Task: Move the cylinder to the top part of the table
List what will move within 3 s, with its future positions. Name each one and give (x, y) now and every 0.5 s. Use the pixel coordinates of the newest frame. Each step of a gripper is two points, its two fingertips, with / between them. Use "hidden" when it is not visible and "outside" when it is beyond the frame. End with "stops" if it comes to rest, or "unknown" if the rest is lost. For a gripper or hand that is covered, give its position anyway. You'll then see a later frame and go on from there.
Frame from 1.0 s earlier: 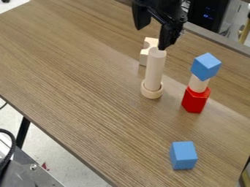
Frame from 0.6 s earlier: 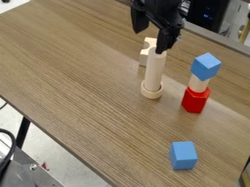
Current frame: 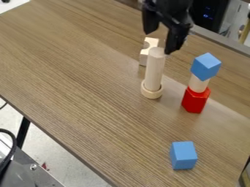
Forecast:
tall wooden cylinder: (155, 70) (155, 70) (154, 70) (149, 68) (143, 33) (169, 24) (178, 29)
wooden ring: (152, 89) (152, 89) (152, 89) (149, 88) (144, 84) stops
black robot gripper: (149, 33)/(169, 53) (151, 36)/(171, 56) (143, 43)/(162, 62) (137, 47)/(152, 61) (134, 14)/(149, 28) (161, 8)/(175, 21) (172, 14)/(185, 27)

